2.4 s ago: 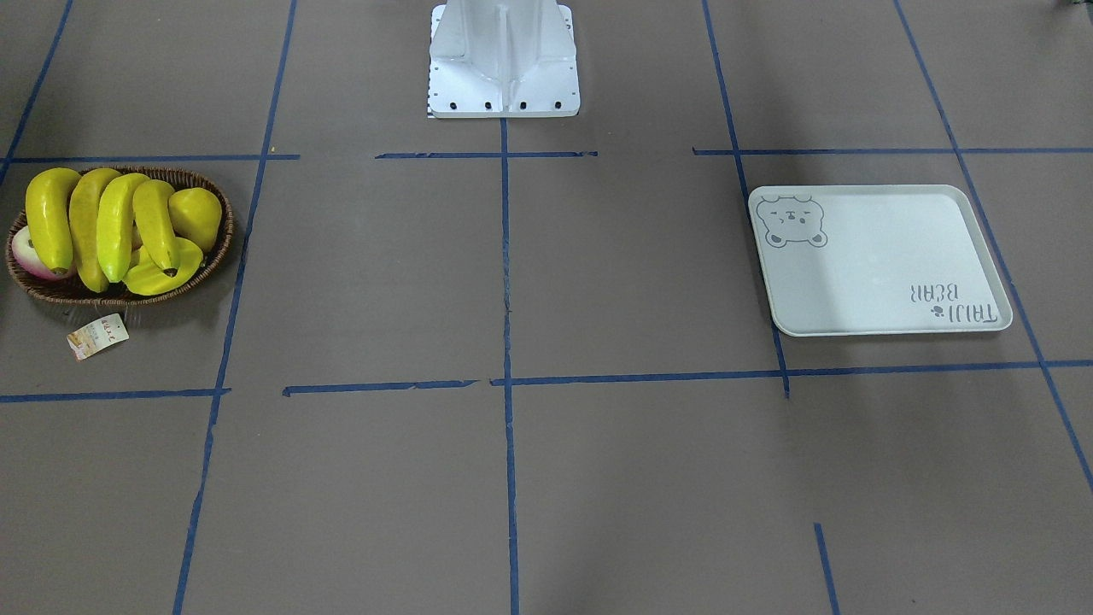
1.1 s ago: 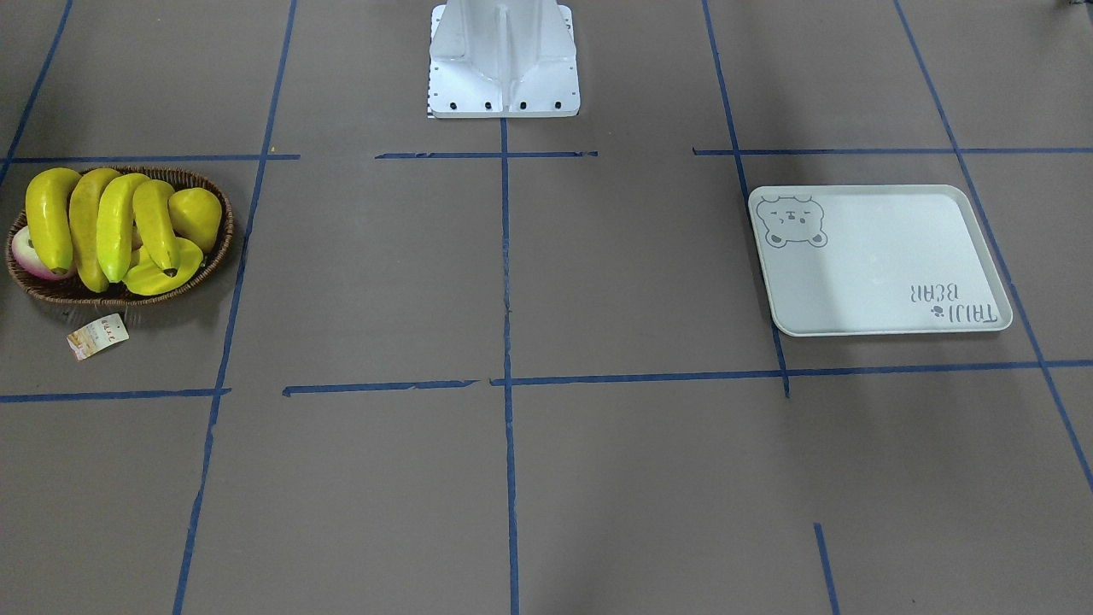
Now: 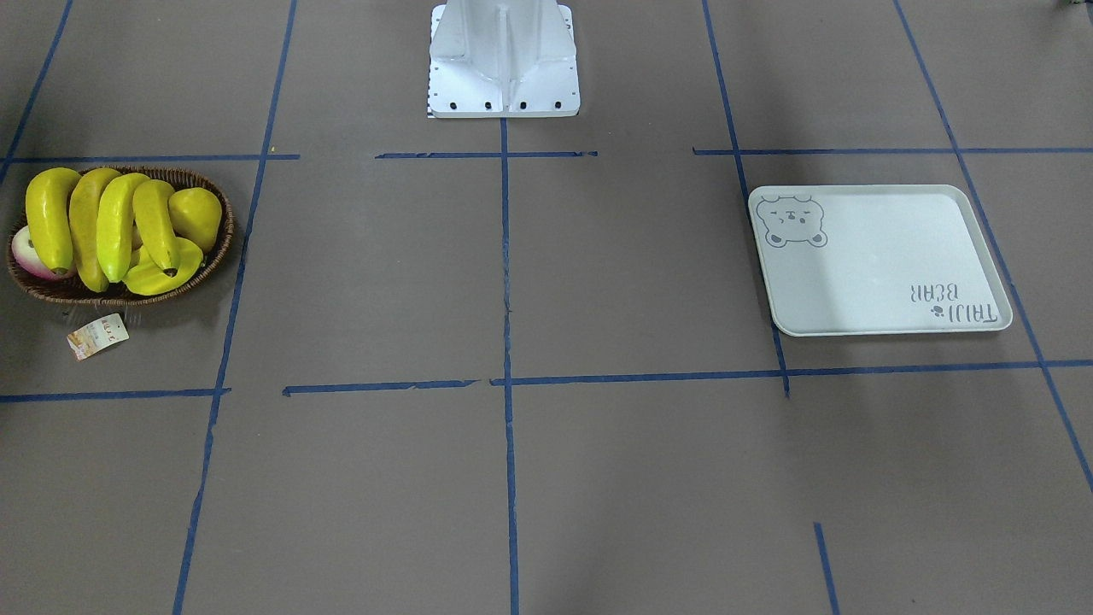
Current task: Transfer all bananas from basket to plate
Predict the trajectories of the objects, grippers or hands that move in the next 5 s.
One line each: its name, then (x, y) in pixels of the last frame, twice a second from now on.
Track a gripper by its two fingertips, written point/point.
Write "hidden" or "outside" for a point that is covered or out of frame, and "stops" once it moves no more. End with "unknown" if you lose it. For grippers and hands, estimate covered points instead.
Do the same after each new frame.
yellow banana: (50, 215) (50, 215) (50, 215) (49, 215) (49, 215) (48, 215) (47, 215) (44, 215) (40, 195) (36, 166) (53, 160)
robot's right gripper: outside outside (41, 172)/outside (76, 176)/(19, 191) (83, 183)/(30, 196) (81, 183)/(34, 195) (76, 181)/(36, 191) (70, 184)/(47, 190) (58, 165)/(37, 172) (51, 132)/(31, 142) (67, 112)/(48, 125)

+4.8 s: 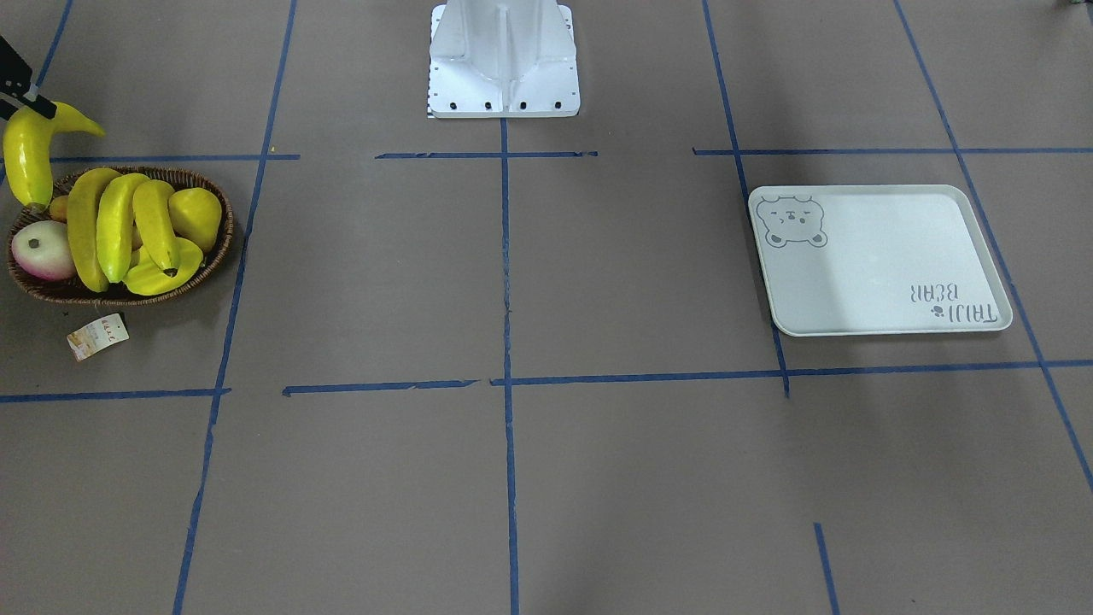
yellow banana: (34, 150) (77, 172) (197, 213) (318, 244) (395, 216) (471, 187) (499, 177) (501, 175) (511, 177) (570, 198) (629, 220)
robot's left gripper: outside outside outside/(1064, 249) (934, 294)/(888, 288) (709, 256)/(667, 249) (596, 211)/(553, 196) (543, 182)/(499, 163) (519, 180)/(481, 164) (506, 181)/(487, 173) (513, 186)/(494, 179) (623, 234)/(605, 232)
robot's right gripper: (57, 116)/(38, 127) (95, 133)/(75, 149) (188, 194)/(164, 209) (356, 198)/(331, 209) (478, 156)/(454, 168) (507, 138)/(483, 151) (512, 133)/(488, 146) (514, 129)/(490, 142) (516, 125)/(492, 139) (527, 101)/(471, 137) (501, 111)/(444, 147)

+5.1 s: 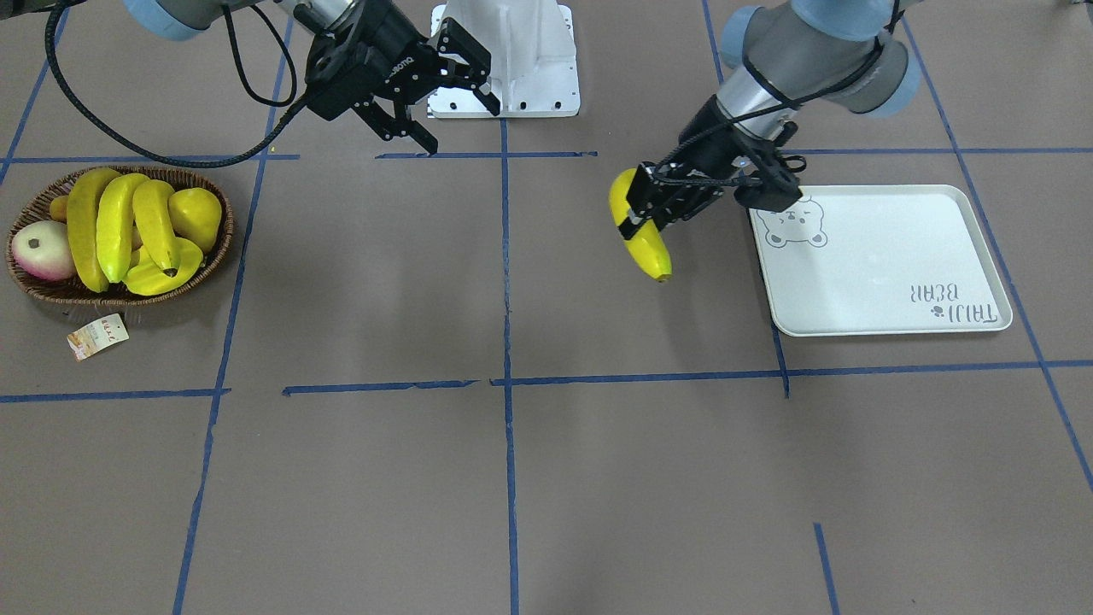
yellow banana: (635, 222) (728, 231) (820, 241) (912, 250) (933, 251) stops
robot's left gripper: (644, 236)/(625, 234) (792, 227)/(771, 230) (866, 238)/(846, 244) (923, 264)/(903, 271) (951, 257)/(931, 265) (967, 252)/(925, 267) (1015, 248)/(966, 261) (1028, 250)/(978, 259) stops
robot's right gripper: (497, 114)/(439, 150) (454, 153)/(395, 183) (411, 189)/(351, 212) (391, 198)/(332, 217) (391, 196)/(332, 216) (383, 198)/(325, 216) (314, 196)/(258, 210) (198, 188)/(136, 200) (176, 186)/(114, 203) (187, 186)/(142, 201) (183, 186)/(138, 202)

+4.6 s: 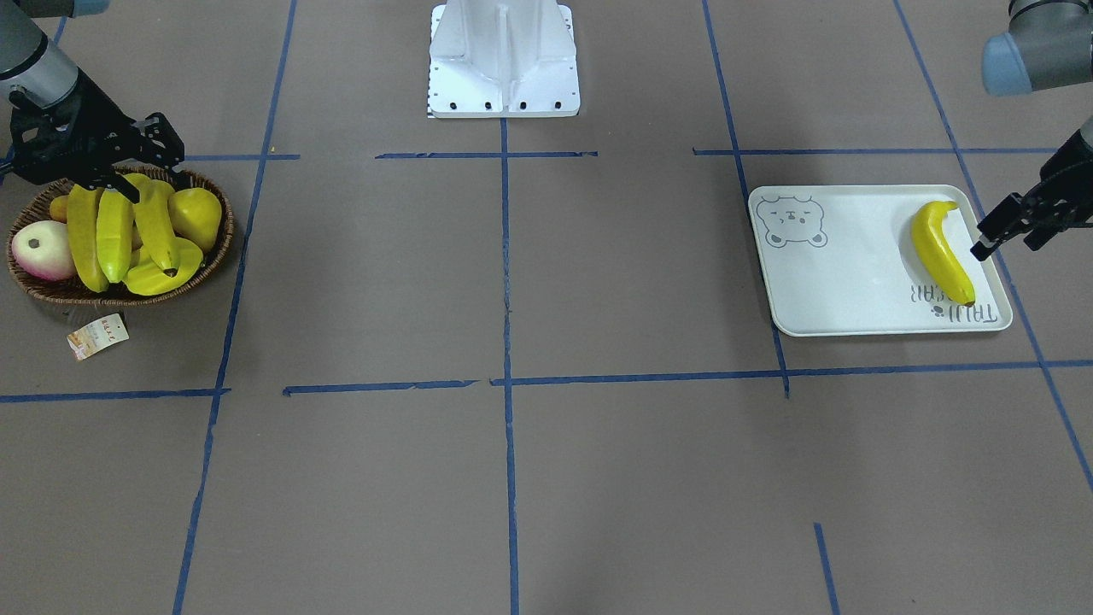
yellow banana: (154, 220) (154, 220) (154, 220) (155, 215) (156, 207) (157, 199) (227, 198) (332, 200) (429, 199) (469, 177) (510, 155)
robot's left gripper: (1026, 248)/(976, 257) (1024, 248)/(974, 257) (1024, 249)/(974, 258) (1024, 249)/(974, 258) (1023, 250)/(974, 259) (1023, 254)/(973, 263) (1019, 257)/(969, 265) (931, 281)/(883, 289) (804, 265)/(766, 265) (662, 213)/(623, 207) (594, 196)/(550, 184)
robot's right gripper: (188, 185)/(143, 200) (179, 188)/(135, 204) (175, 191)/(134, 206) (174, 197)/(135, 211) (171, 200)/(140, 212) (175, 189)/(150, 199) (171, 149)/(148, 162) (285, 187)/(263, 200) (451, 170)/(428, 182) (521, 132)/(498, 146) (532, 121)/(509, 136)

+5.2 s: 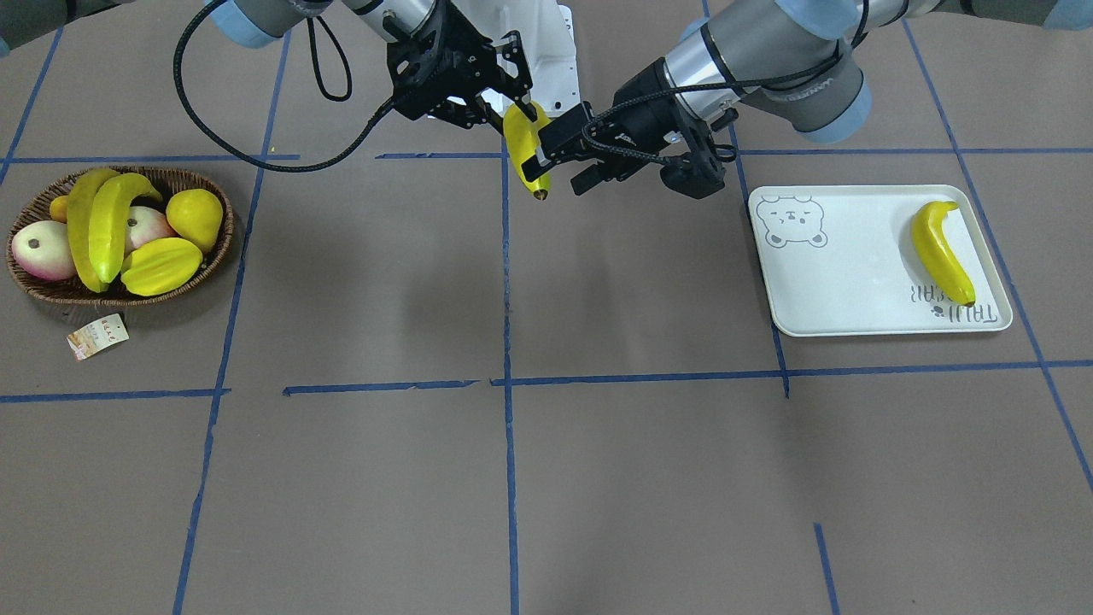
yellow banana: (526, 147) (529, 145) (531, 143) (559, 155) (613, 184) (673, 208) (752, 215) (830, 221) (900, 229) (909, 247) (914, 256)
robot's left gripper: (573, 188)/(528, 175) (551, 180)/(508, 167) (540, 172)/(505, 160) (529, 169)/(512, 163) (558, 198)/(541, 196) (700, 244)/(683, 247) (845, 235)/(828, 241) (893, 248)/(877, 256) (916, 260)/(899, 268) (962, 253)/(913, 269) (934, 242)/(884, 250)
robot's right gripper: (535, 118)/(512, 133) (541, 113)/(518, 129) (542, 112)/(519, 127) (548, 101)/(510, 127) (545, 88)/(489, 127) (493, 111)/(437, 146) (462, 125)/(405, 156) (462, 124)/(406, 155) (461, 125)/(404, 156) (405, 138)/(348, 163) (294, 143)/(238, 162)

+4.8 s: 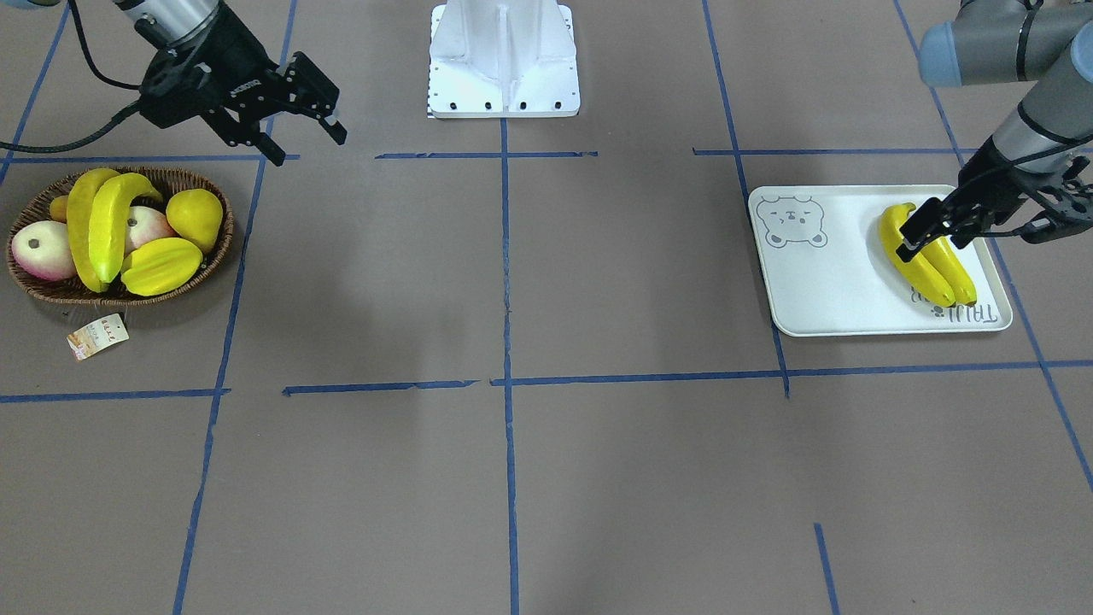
greenish-yellow banana: (111, 224) (111, 224) (111, 224) (111, 224) (111, 224) (111, 223) (112, 221) (111, 219) (108, 216) (115, 184) (240, 202)
robot's left gripper: (952, 246)/(902, 258) (912, 247)/(863, 252) (899, 250)/(847, 249) (896, 248)/(846, 248) (896, 249)/(846, 249) (895, 248)/(846, 249) (896, 249)/(846, 250) (895, 249)/(846, 250) (894, 249)/(844, 250) (890, 246)/(841, 247) (877, 248)/(828, 247)
robot's right gripper: (344, 142)/(288, 163) (245, 142)/(188, 159) (185, 155)/(130, 168) (165, 180)/(109, 187) (157, 186)/(100, 192) (152, 191)/(95, 194) (156, 194)/(113, 197) (152, 196)/(121, 199) (138, 194)/(116, 196) (126, 151)/(107, 159) (245, 166)/(226, 181)

